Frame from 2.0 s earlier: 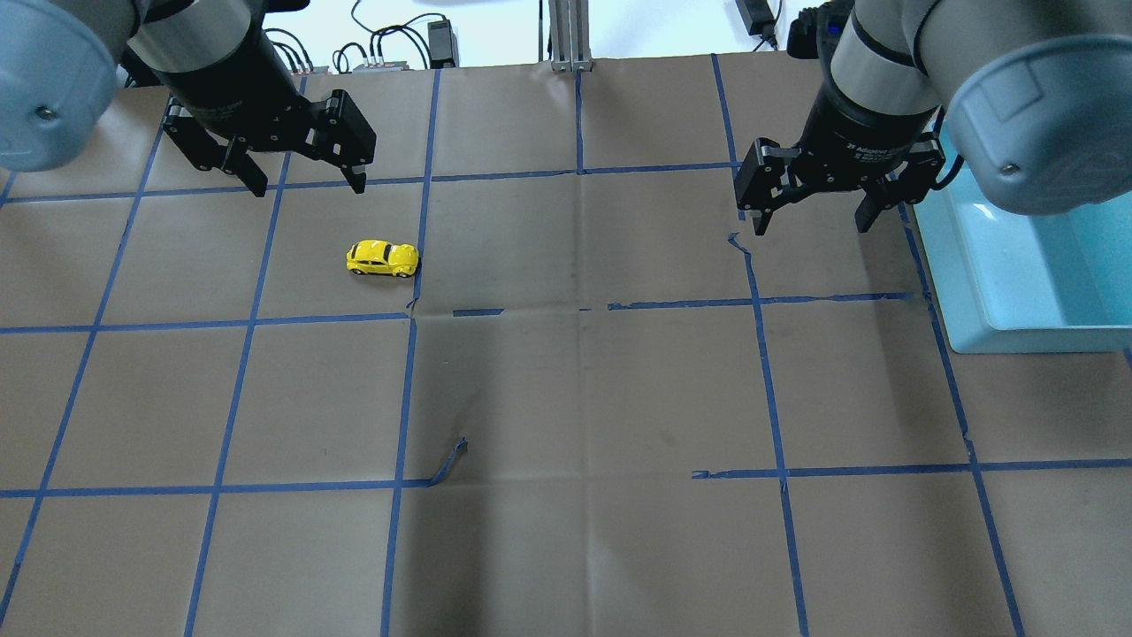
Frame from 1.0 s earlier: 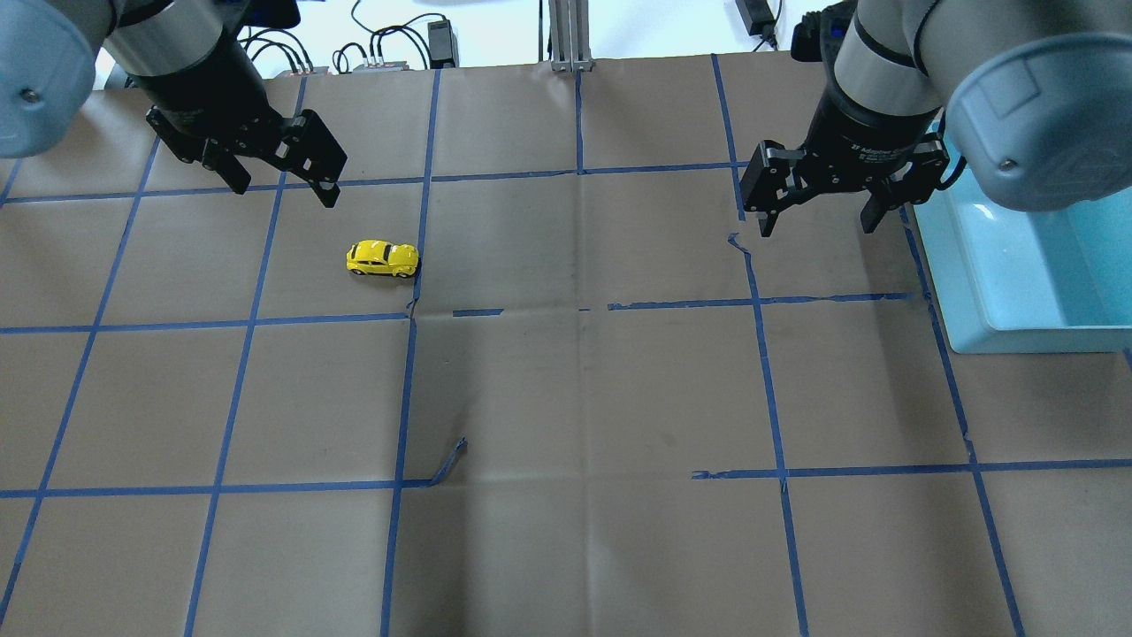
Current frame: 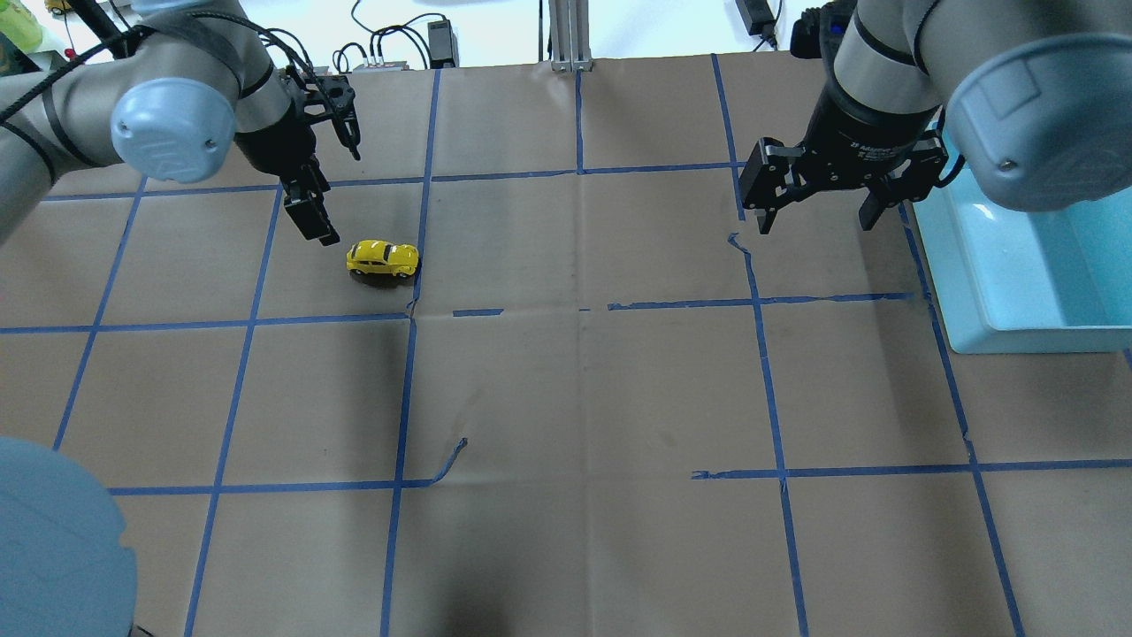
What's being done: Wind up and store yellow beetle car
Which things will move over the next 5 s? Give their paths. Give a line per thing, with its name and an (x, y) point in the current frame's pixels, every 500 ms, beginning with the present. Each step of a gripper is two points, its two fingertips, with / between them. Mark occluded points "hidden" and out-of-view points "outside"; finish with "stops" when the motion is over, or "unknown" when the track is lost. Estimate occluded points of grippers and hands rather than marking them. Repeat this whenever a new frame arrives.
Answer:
robot's left gripper: (323, 193)/(331, 241) (360, 203)/(352, 254) (378, 222)/(371, 271) (374, 239)/(365, 282) (376, 245)/(372, 270) (389, 239)/(385, 264) (384, 242)/(380, 266) (382, 243)/(378, 267) (381, 244)/(377, 268) (375, 243)/(371, 267) (370, 245)/(366, 269)

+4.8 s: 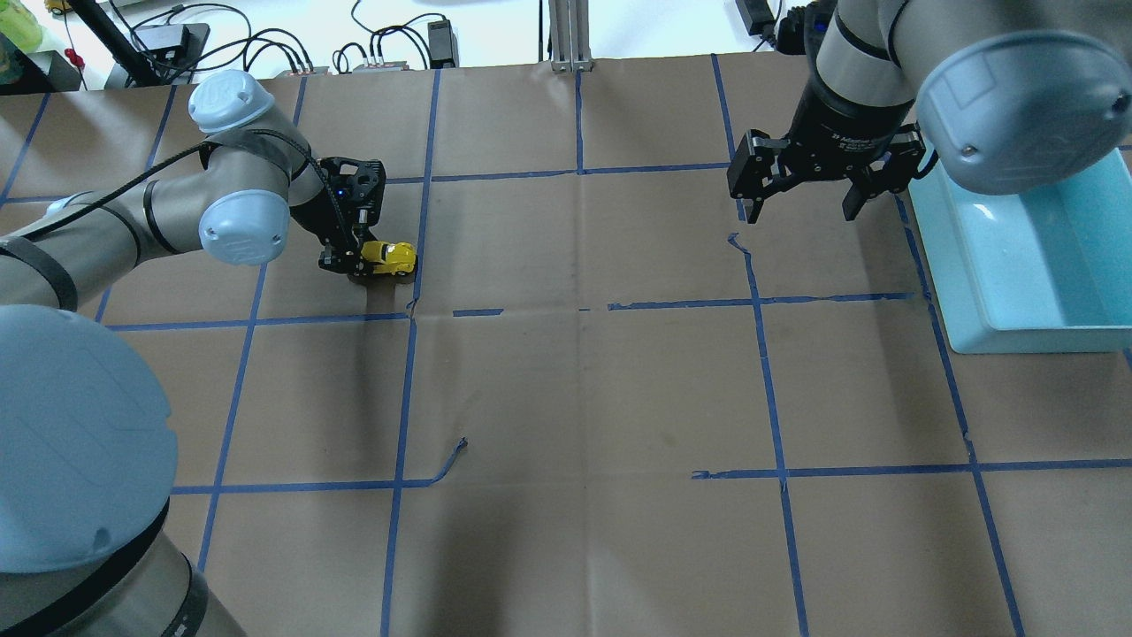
yellow beetle toy car: (380, 258) (377, 259) (368, 260) (357, 261) (346, 262) (343, 263) (369, 262) (475, 262) (559, 262) (591, 262) (591, 262)
robot's left gripper: (371, 245)/(367, 269) (369, 246)/(365, 270) (358, 247)/(355, 271) (349, 246)/(345, 270) (337, 248)/(332, 272) (331, 251)/(325, 275) (330, 229)/(322, 273) (342, 200)/(362, 252) (312, 182)/(382, 211) (267, 211)/(357, 218) (257, 215)/(348, 220)
robot's right gripper: (753, 215)/(842, 213) (753, 212)/(842, 210) (752, 210)/(841, 208) (746, 210)/(835, 209) (745, 209)/(833, 209) (746, 207)/(834, 206) (746, 205)/(834, 203) (745, 203)/(833, 201) (744, 201)/(831, 199) (736, 203)/(822, 196) (662, 256)/(724, 212)

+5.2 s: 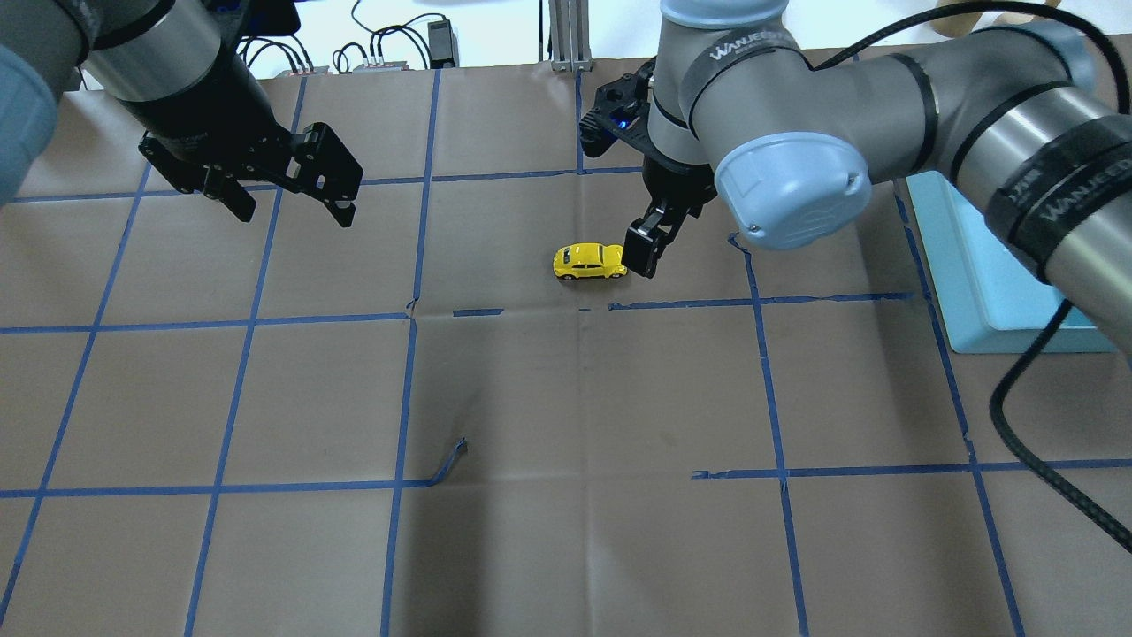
yellow beetle toy car: (591, 262) (591, 262) (591, 262) (591, 262) (591, 262) (591, 263) (612, 229) (709, 199) (830, 172) (941, 160) (1029, 176)
robot's right gripper: (646, 270)/(689, 216) (616, 275)/(630, 216) (599, 280)/(603, 223) (593, 286)/(594, 231) (594, 291)/(593, 237) (594, 284)/(594, 244) (605, 239)/(605, 213) (712, 195)/(715, 169) (828, 179)/(842, 156) (933, 158)/(963, 143) (1026, 170)/(1060, 165)

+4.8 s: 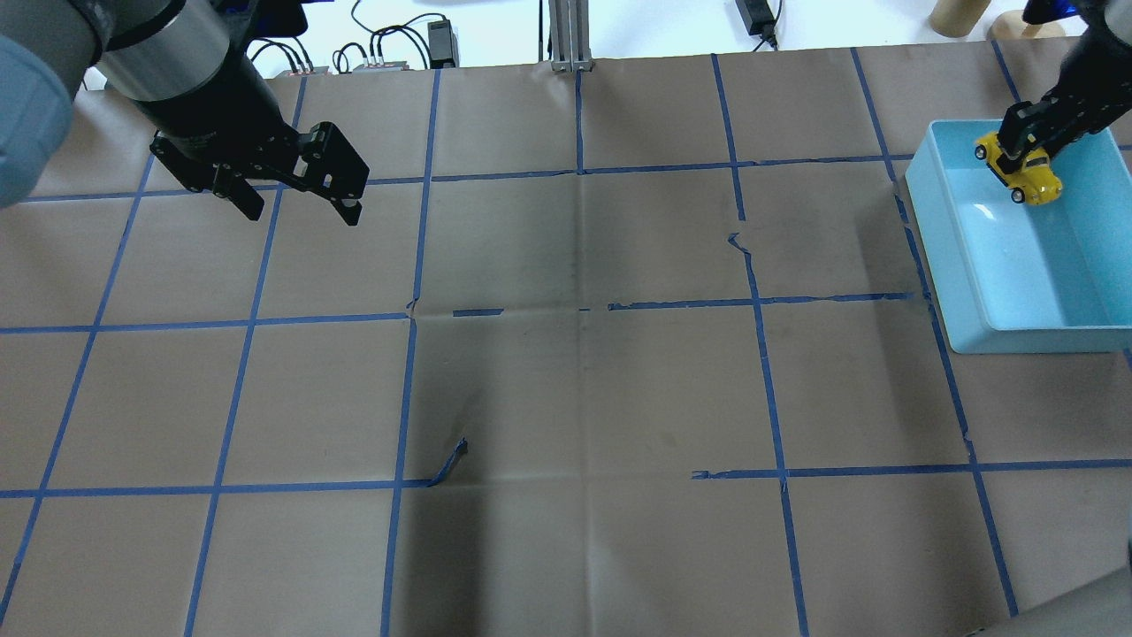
yellow beetle toy car: (1019, 168) (1047, 191) (1056, 224) (1034, 267) (1019, 283) stops
robot's right gripper: (1005, 164)/(1039, 156) (1036, 181)/(1073, 184) (1046, 214)/(1081, 216) (1021, 262)/(1054, 263) (1017, 267)/(1060, 267) (1025, 211)/(1103, 210) (973, 142)/(1063, 145) (858, 157)/(957, 163) (814, 181)/(912, 194) (786, 192)/(882, 205) (779, 189)/(873, 202)

